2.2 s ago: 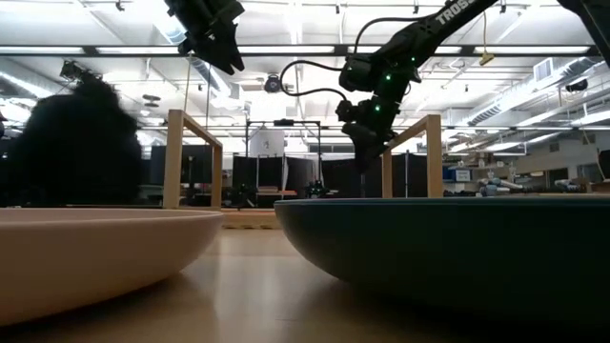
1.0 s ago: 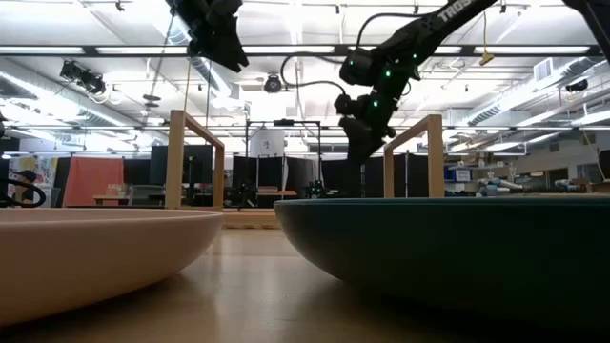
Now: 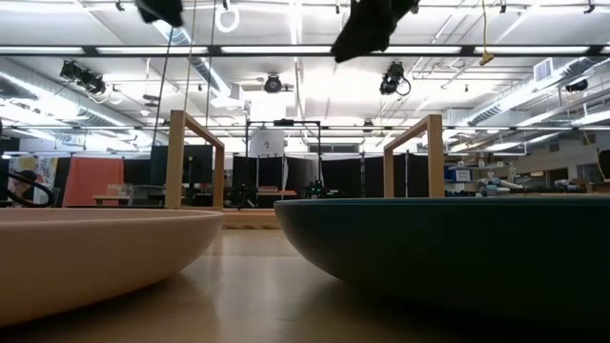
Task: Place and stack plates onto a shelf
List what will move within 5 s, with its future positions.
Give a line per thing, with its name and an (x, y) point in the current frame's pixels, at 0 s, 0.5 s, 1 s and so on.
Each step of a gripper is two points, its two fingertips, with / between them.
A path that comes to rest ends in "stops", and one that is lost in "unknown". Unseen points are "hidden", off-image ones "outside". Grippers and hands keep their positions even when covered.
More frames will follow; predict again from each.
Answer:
pale pink plate: (71, 259) (71, 259) (71, 259) (70, 244) (58, 201) (59, 252) (140, 194) (221, 135) (284, 102) (313, 95) (327, 93)
robot's left gripper: (179, 27)/(171, 2) (81, 9)/outside outside outside outside outside (50, 139)/(49, 138) (173, 103)/(175, 102) (227, 100)/(229, 99) (266, 85)/(268, 84) (273, 78)/(275, 77)
robot's right gripper: (332, 54)/(336, 62) (327, 33)/(327, 45) (327, 26)/(326, 40) (327, 26)/(326, 40) (327, 26)/(326, 40) (327, 24)/(327, 39) (325, 14)/(328, 38) (324, 14)/(328, 37) (330, 35)/(337, 53) (342, 54)/(350, 66) (345, 62)/(349, 68)

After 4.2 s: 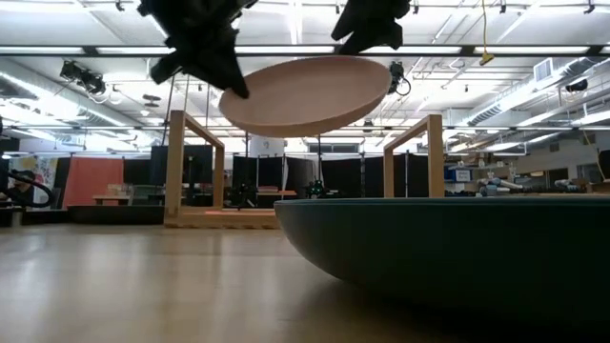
pale pink plate: (305, 96) (319, 94) (332, 93) (343, 101) (344, 121) (341, 144) (345, 175) (346, 177) (347, 183) (348, 206) (348, 206)
robot's left gripper: (244, 97)/(246, 96) (273, 78)/(275, 77) (272, 79)/(274, 77) (269, 82)/(279, 74) (261, 89)/(271, 83) stops
robot's right gripper: (335, 41)/(342, 58) (344, 57)/(352, 69) (346, 63)/(348, 66) (348, 74)/(349, 76) (354, 98)/(356, 99) (343, 137)/(344, 138) (347, 157)/(348, 158) (347, 157)/(349, 158) (349, 158)/(352, 161) stops

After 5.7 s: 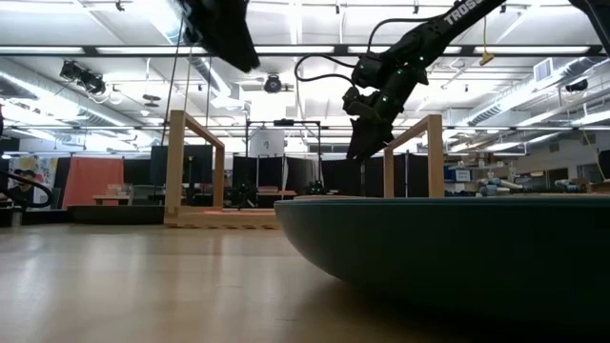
robot's left gripper: (250, 71)/(258, 67) (200, 62)/(205, 62) (163, 106)/(168, 105) (147, 151)/(155, 151) (147, 175)/(155, 175) (151, 186)/(159, 187) (153, 190)/(160, 190) (121, 189)/(132, 189) (87, 184)/(104, 187) (81, 197)/(100, 201) (83, 199)/(102, 202)
robot's right gripper: (347, 158)/(355, 163) (347, 157)/(355, 163) (345, 123)/(352, 132) (334, 77)/(335, 91) (333, 44)/(327, 64) (335, 35)/(327, 58) stops

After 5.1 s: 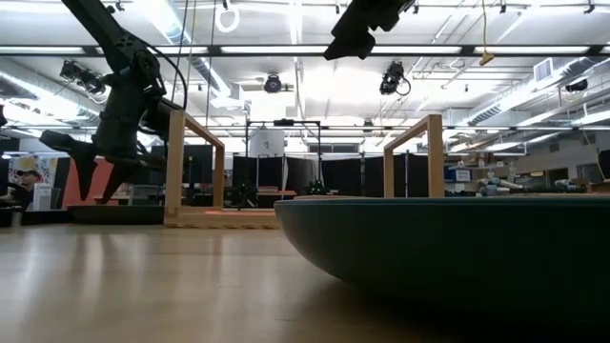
pale pink plate: (348, 206) (348, 206) (348, 206) (348, 206) (348, 206) (348, 206) (356, 206) (368, 206) (376, 206) stops
wooden shelf: (304, 173) (304, 173) (304, 173) (304, 173) (304, 173) (304, 173) (316, 173) (335, 172) (344, 172) stops
robot's left gripper: (82, 199)/(102, 202) (86, 199)/(105, 203) (78, 200)/(98, 204) (75, 214)/(96, 217) (80, 205)/(99, 209) (77, 204)/(93, 207) (96, 195)/(102, 200) (108, 194)/(106, 198) (107, 207)/(102, 210) (116, 206)/(112, 210) (123, 207)/(119, 211)

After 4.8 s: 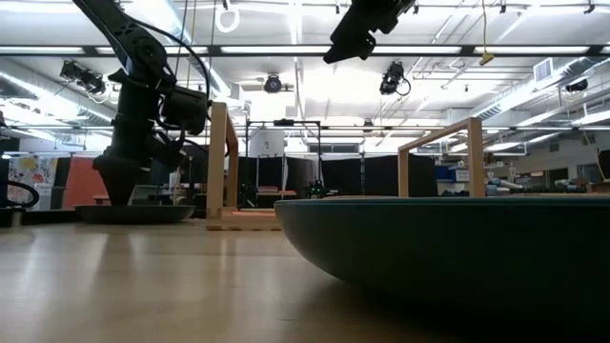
translucent pink plate: hidden hidden hidden (138, 206) hidden (138, 189) (152, 152) (224, 80) (293, 59) (308, 117) (289, 160)
wooden shelf: (344, 172) (344, 172) (344, 172) (344, 172) (347, 172) (354, 172) stops
robot's left gripper: (123, 206)/(119, 211) (129, 208)/(125, 212) (129, 210)/(125, 214) (128, 214)/(124, 219) (125, 217)/(125, 217) (130, 198)/(130, 198) (147, 138)/(147, 138) (220, 60)/(220, 60) (285, 28)/(285, 28) (301, 106)/(301, 106) (269, 150)/(269, 150)
robot's right gripper: (334, 42)/(327, 62) (334, 42)/(327, 62) (334, 42)/(327, 62) (334, 42)/(327, 62) (349, 35)/(343, 53) (382, 18)/(376, 33) (399, 37)/(396, 46) (412, 54)/(411, 60) (431, 57)/(433, 63) (435, 53)/(437, 59) (437, 54)/(439, 60)

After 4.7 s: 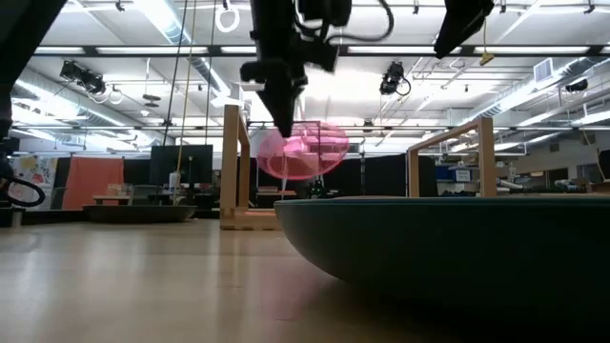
translucent pink plate: (303, 151) (280, 166) (270, 179) (279, 187) (286, 195) (283, 201) (282, 207) stops
robot's left gripper: (286, 136)/(286, 136) (260, 155)/(260, 156) (250, 163)/(250, 164) (275, 171)/(275, 171) (271, 189)/(271, 189) (270, 192)/(269, 193) (272, 189)/(267, 195) (276, 187)/(270, 196) (280, 187)/(274, 196) (289, 180)/(285, 188) (290, 180)/(286, 188)
robot's right gripper: (436, 53)/(438, 60) (438, 54)/(440, 61) (438, 54)/(440, 61) (438, 54)/(440, 60) (437, 54)/(439, 60) (438, 54)/(439, 60) (438, 54)/(440, 61) (439, 55)/(440, 61) (439, 53)/(440, 60) (439, 24)/(438, 39) outside/(454, 39)

